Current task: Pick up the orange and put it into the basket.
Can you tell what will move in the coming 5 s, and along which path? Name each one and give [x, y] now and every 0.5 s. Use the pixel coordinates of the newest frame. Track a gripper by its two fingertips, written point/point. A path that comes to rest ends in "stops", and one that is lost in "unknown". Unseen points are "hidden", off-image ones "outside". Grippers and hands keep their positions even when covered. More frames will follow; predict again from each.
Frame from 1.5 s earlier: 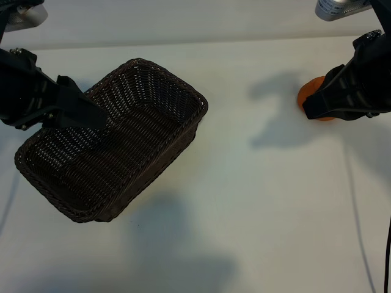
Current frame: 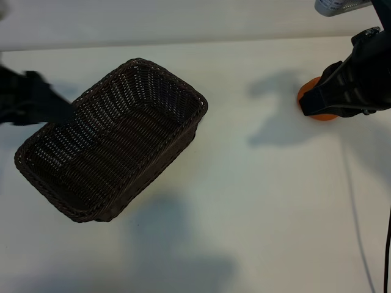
robot's left gripper: [42, 115]/[71, 115] outside outside outside outside outside outside outside/[14, 167] [2, 177]/[24, 157] [4, 183]/[26, 162] [12, 192]/[32, 171]
robot's right gripper: [305, 107]/[318, 102] [305, 106]/[318, 101] [307, 112]/[319, 106] [307, 114]/[319, 108] [308, 117]/[319, 109] [311, 123]/[321, 114] [311, 123]/[321, 114] [310, 120]/[321, 111] stops

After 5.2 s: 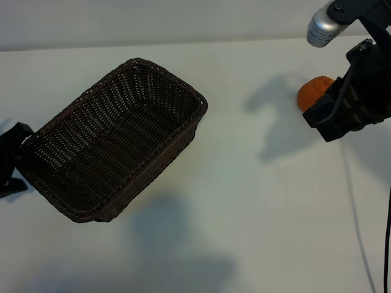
dark brown wicker basket: [113, 140] [126, 146] [140, 151] [136, 128] [133, 105] [149, 111] [169, 125] [176, 129] [182, 133] [187, 135] [191, 138]
robot's left gripper: [22, 186]/[41, 165] [45, 186]/[63, 166] [60, 182]/[66, 177] [53, 160]/[60, 156] [37, 109]/[45, 106] [79, 106]/[87, 104] [95, 115]/[103, 114] [101, 120]/[108, 118] [113, 123]/[121, 121] [123, 122]/[131, 121] [124, 127]/[132, 126]

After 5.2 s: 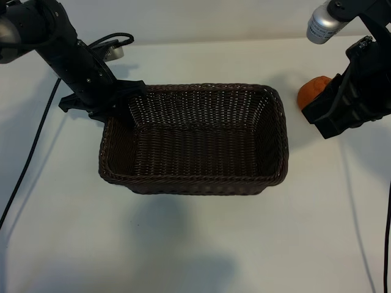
robot's left gripper: [124, 128]/[132, 127] [115, 133]/[139, 129] [108, 134]/[133, 131] [95, 91]/[122, 88] [103, 71]/[129, 67] [107, 69]/[133, 65] [99, 107]/[124, 105] [81, 114]/[106, 109] stops
robot's right gripper: [309, 115]/[319, 106] [309, 115]/[319, 106] [309, 114]/[319, 105] [309, 114]/[319, 105] [309, 114]/[319, 105] [309, 114]/[319, 105] [309, 114]/[319, 105] [309, 114]/[319, 105] [318, 104]/[334, 94] [333, 88]/[365, 71] [336, 92]/[369, 77]

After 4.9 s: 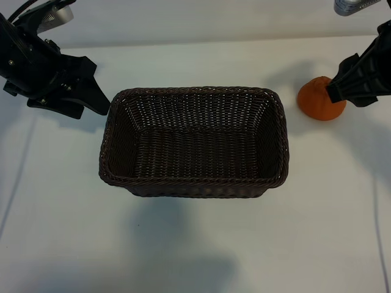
orange: [321, 98] [321, 98] [321, 98] [321, 98] [322, 98] [323, 99] [324, 99] [324, 100] [338, 93] [358, 83] [329, 90]
robot's right gripper: [336, 88]/[370, 74] [318, 97]/[349, 84] [303, 90]/[331, 79] [312, 87]/[340, 77] [306, 89]/[332, 80] [312, 97]/[336, 87] [319, 93]/[343, 83] [328, 95]/[332, 93] [343, 78]/[348, 76] [368, 64]/[374, 62] [338, 78]/[343, 77]

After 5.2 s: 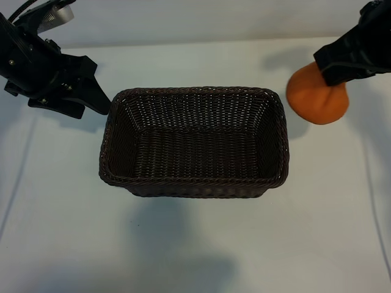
orange: [318, 93] [285, 104] [252, 115] [243, 123] [241, 131] [240, 139] [239, 150] [238, 160] stops
robot's right gripper: [329, 78]/[333, 77] [288, 82]/[293, 80] [258, 94]/[262, 92] [255, 111]/[260, 109] [251, 119]/[255, 116] [240, 126]/[244, 124] [242, 136]/[246, 134] [232, 137]/[254, 124] [228, 132]/[252, 120] [232, 102]/[256, 89] [292, 91]/[318, 82]

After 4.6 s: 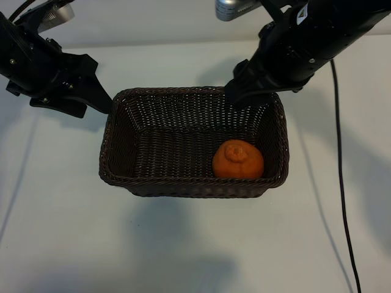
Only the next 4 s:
robot's right gripper: [235, 102]/[260, 89] [299, 90]/[326, 81] [316, 90]/[342, 81] [330, 112]/[354, 104] [346, 123]/[370, 113] [344, 113]/[368, 104] [341, 114]/[365, 105] [345, 110]/[369, 101] [345, 110]/[369, 101]

